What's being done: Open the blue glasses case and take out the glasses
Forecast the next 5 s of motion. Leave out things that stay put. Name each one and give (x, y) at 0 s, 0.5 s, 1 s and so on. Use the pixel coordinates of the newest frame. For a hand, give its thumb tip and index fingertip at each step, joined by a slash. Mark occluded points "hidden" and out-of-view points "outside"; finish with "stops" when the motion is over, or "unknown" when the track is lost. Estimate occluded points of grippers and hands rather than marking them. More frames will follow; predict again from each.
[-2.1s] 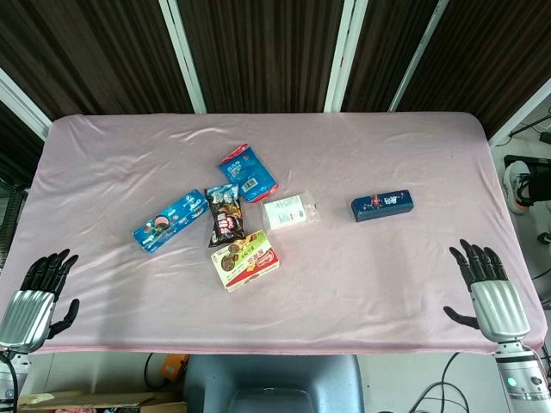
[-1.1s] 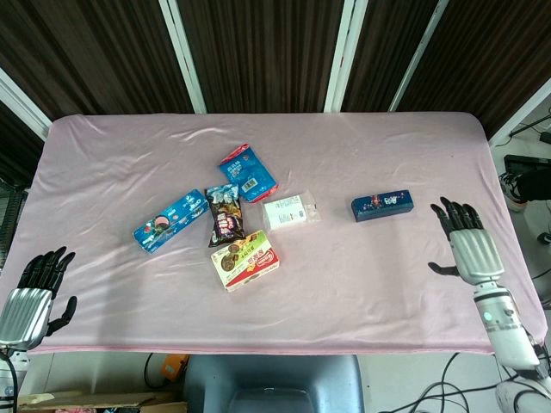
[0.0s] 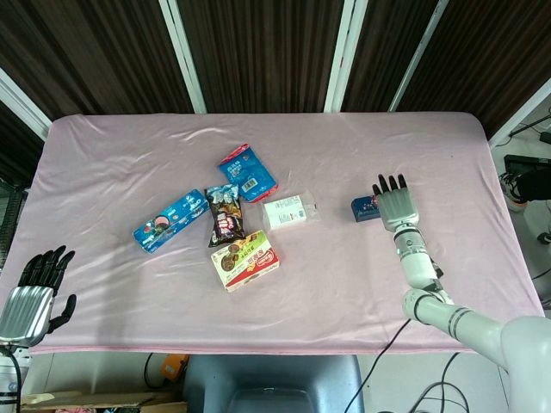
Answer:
blue glasses case: (382, 206) (382, 206) (382, 208) (383, 217) (391, 219) (395, 216) (395, 215) (394, 215) (394, 215) (393, 216) (377, 229)
left robot hand: (72, 296)/(73, 252) (75, 295)/(76, 252) (78, 296)/(80, 252) (81, 296)/(83, 253) (85, 298)/(88, 255) (87, 298)/(91, 255) (88, 297)/(91, 254) (88, 297)/(91, 254) (88, 295)/(90, 252) (85, 294)/(86, 250) (85, 295)/(86, 251)
right robot hand: (385, 222)/(375, 186) (379, 220)/(364, 191) (377, 223)/(361, 203) (379, 246)/(366, 228) (408, 264)/(393, 244) (428, 251)/(413, 228) (434, 241)/(421, 211) (426, 235)/(409, 200) (403, 227)/(384, 198) (392, 228)/(377, 207) (375, 242)/(358, 223)

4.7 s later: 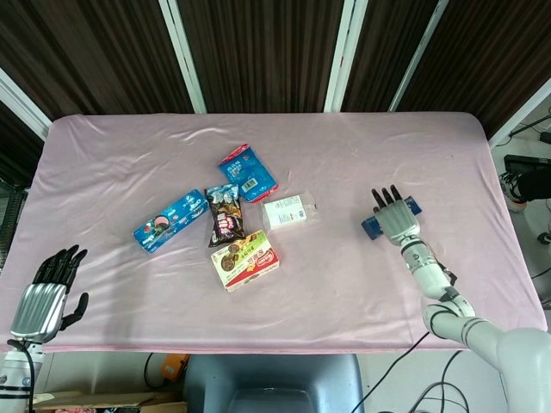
blue glasses case: (392, 218) (363, 239) (361, 241) (360, 242) (360, 242) (360, 242) (360, 242) (360, 242) (358, 241) (355, 240) (353, 241)
right robot hand: (390, 230)/(375, 209) (362, 253)/(344, 235) (361, 255)/(340, 228) (379, 241)/(359, 216) (378, 238)/(365, 221) (377, 238)/(364, 221) (376, 238)/(363, 221) (375, 238)/(362, 222) (373, 235)/(360, 221) (366, 229)/(354, 216) (356, 218)/(337, 186)

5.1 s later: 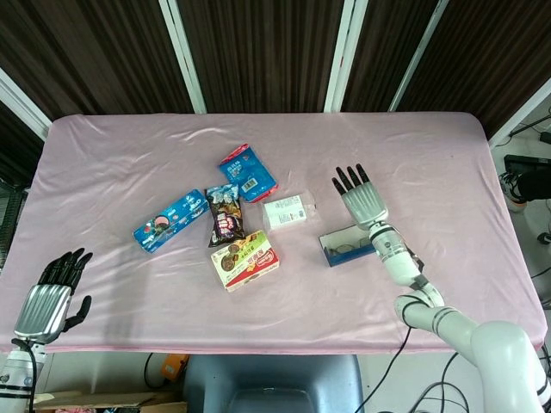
blue glasses case: (353, 241) (352, 239) (351, 237) (350, 235) (341, 242) (341, 260) (355, 276) (369, 273) stops
thin-framed glasses: (356, 246) (356, 246) (356, 246) (356, 246) (350, 251) (354, 260) (360, 265) (365, 259) stops
right robot hand: (354, 216)/(334, 179) (365, 247)/(347, 218) (365, 265)/(349, 243) (351, 268)/(334, 248) (349, 284)/(329, 261) (376, 304)/(356, 282) (404, 301)/(385, 279) (407, 274)/(393, 252) (412, 266)/(398, 243) (388, 256)/(377, 234) (377, 253)/(366, 233)

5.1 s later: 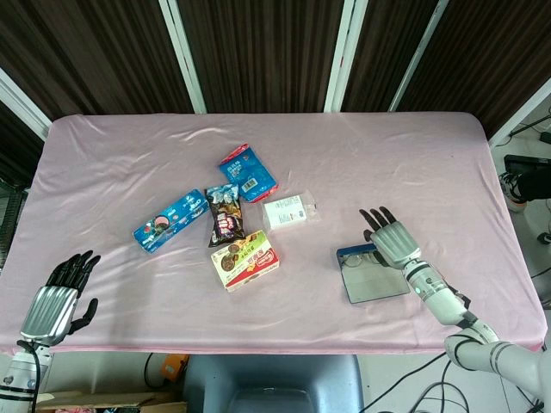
blue glasses case: (373, 271) (373, 271) (373, 271) (373, 271) (374, 266) (370, 250) (370, 250) (397, 232) (405, 225) stops
thin-framed glasses: (366, 257) (366, 257) (366, 257) (366, 257) (366, 252) (364, 240) (366, 274) stops
right robot hand: (375, 253)/(365, 233) (371, 253)/(362, 234) (367, 253)/(358, 233) (366, 252)/(357, 233) (366, 248)/(357, 229) (366, 236)/(356, 217) (366, 236)/(356, 218) (393, 217)/(387, 197) (402, 215)/(394, 185) (374, 242)/(361, 217) (372, 274)/(360, 256)

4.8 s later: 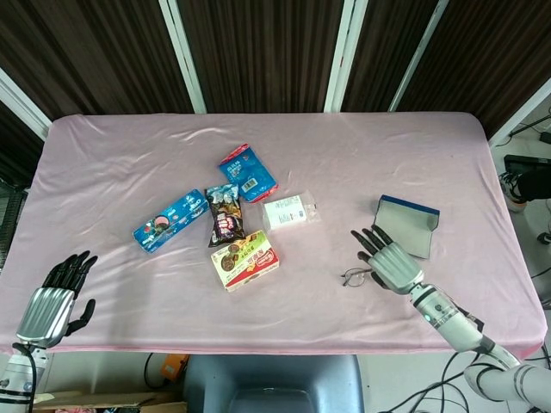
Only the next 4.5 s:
thin-framed glasses: (368, 274) (368, 274) (368, 274) (368, 275) (371, 279) (368, 279) (349, 270) (303, 270) (294, 281) (294, 282)
right robot hand: (372, 274)/(359, 254) (372, 276)/(360, 259) (372, 276)/(362, 261) (371, 276)/(362, 262) (370, 277)/(362, 263) (366, 277)/(358, 263) (348, 268)/(340, 253) (302, 268)/(293, 252) (292, 279)/(282, 262) (305, 284)/(279, 246)

